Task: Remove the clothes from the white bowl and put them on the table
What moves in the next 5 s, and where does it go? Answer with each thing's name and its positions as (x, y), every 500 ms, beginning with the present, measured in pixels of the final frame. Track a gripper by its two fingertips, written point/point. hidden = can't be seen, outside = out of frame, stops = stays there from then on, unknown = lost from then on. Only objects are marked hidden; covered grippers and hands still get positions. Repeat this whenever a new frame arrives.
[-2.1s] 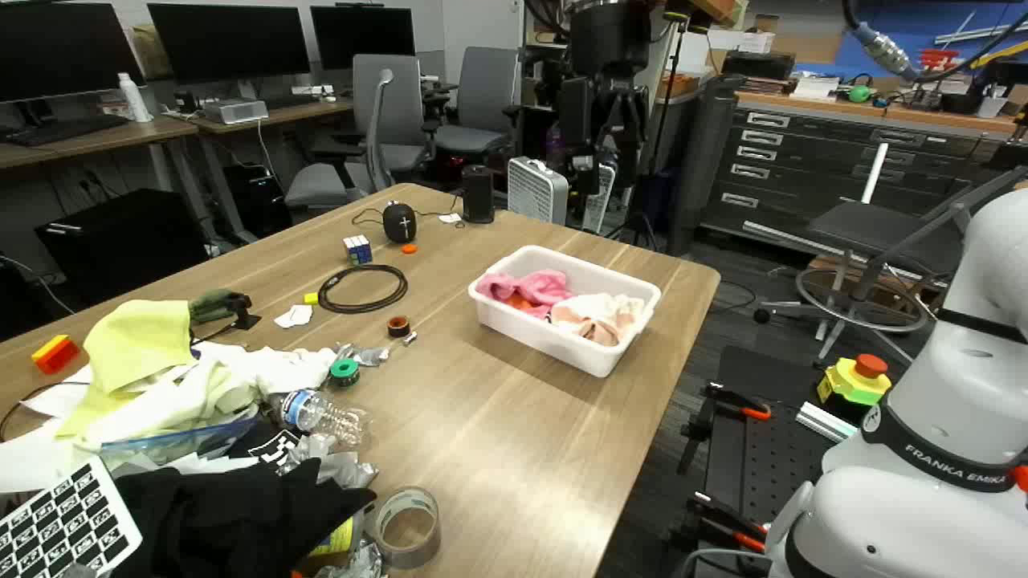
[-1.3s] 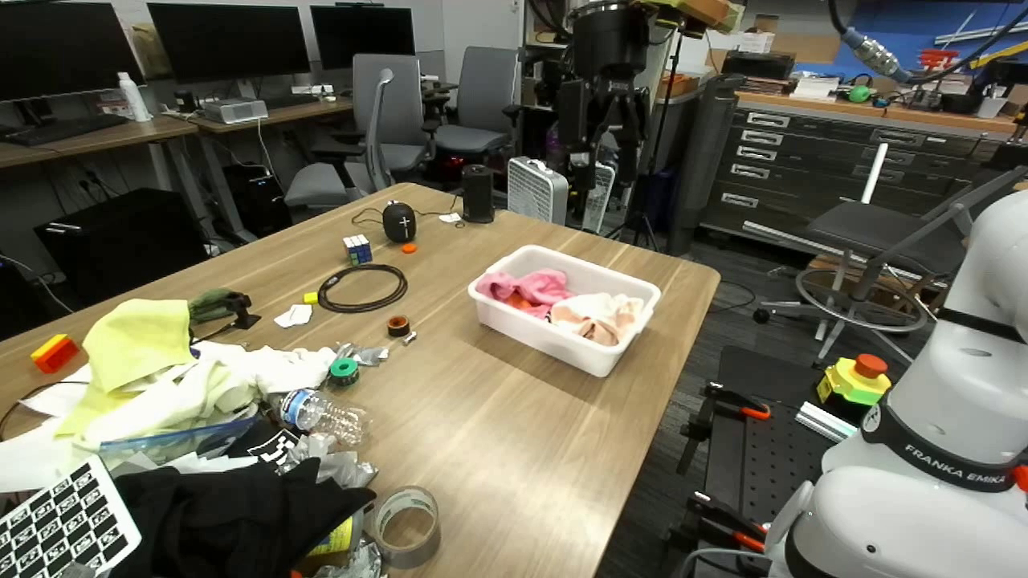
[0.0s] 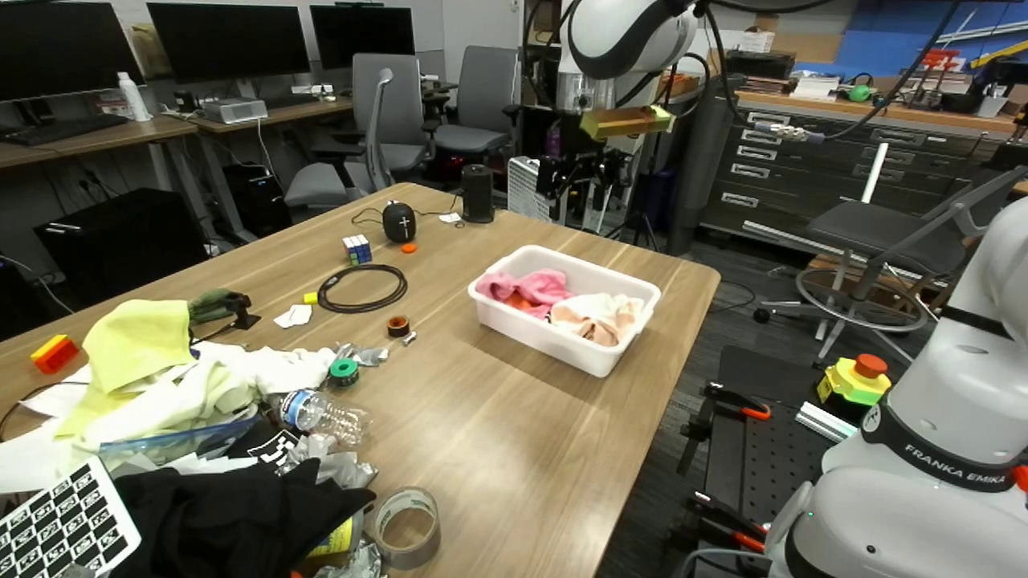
peach printed shirt: (594, 320) (594, 320) (594, 320) (594, 320) (594, 320) (595, 322) (596, 327) (593, 324) (583, 311) (562, 278) (544, 267)
gripper: (597, 208)/(557, 218) (588, 243)/(551, 251) (594, 262)/(557, 270) (599, 287)/(562, 294) (610, 309)/(573, 316) (612, 323)/(575, 331) (605, 337)/(581, 343) (592, 333)/(586, 335) (582, 300)/(576, 301) (569, 250)/(563, 251) (556, 219)/(549, 221)

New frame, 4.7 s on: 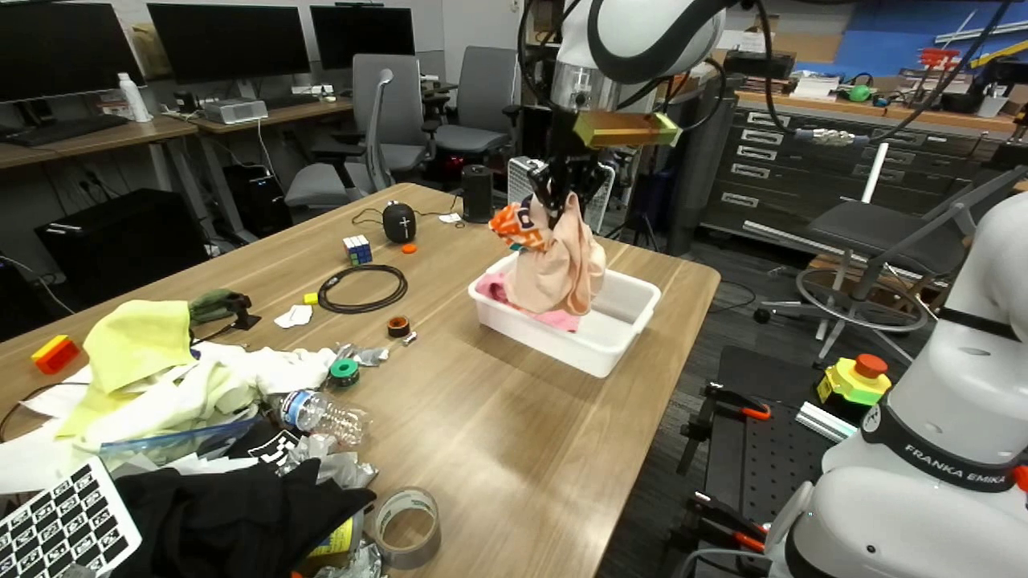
peach printed shirt: (553, 260) (536, 278) (506, 350) (489, 410) (493, 432) stops
gripper: (562, 227)/(556, 228) (547, 239)/(540, 243) (509, 275)/(503, 282) (503, 260)/(481, 287) (519, 233)/(484, 267) (554, 209)/(516, 232) (575, 202)/(536, 215) (570, 213)/(532, 222) (557, 233)/(520, 240) (551, 256)/(516, 264) (548, 272)/(513, 281)

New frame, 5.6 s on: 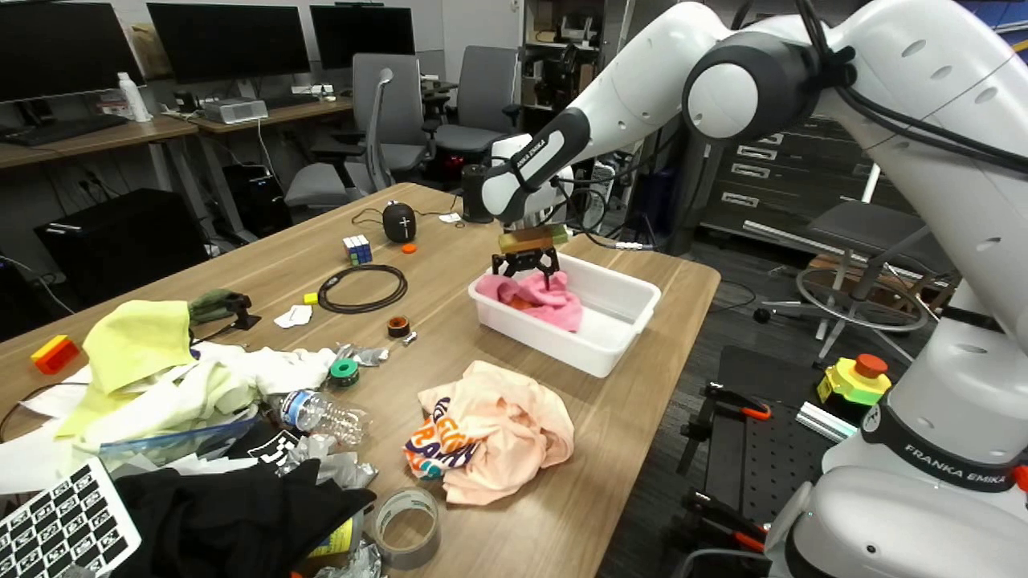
pink cloth: (532, 297) (533, 299) (533, 299) (533, 299) (528, 294) (506, 271) (482, 243) (456, 243) (414, 284) (412, 334) (409, 384)
gripper: (547, 288)/(511, 295) (541, 298)/(507, 305) (529, 301)/(512, 304) (521, 301)/(518, 302) (508, 277)/(505, 277) (491, 233)/(488, 233) (476, 191)/(473, 191) (452, 186)/(448, 186) (411, 209)/(406, 210) (426, 218)/(391, 227) (502, 267)/(450, 290)

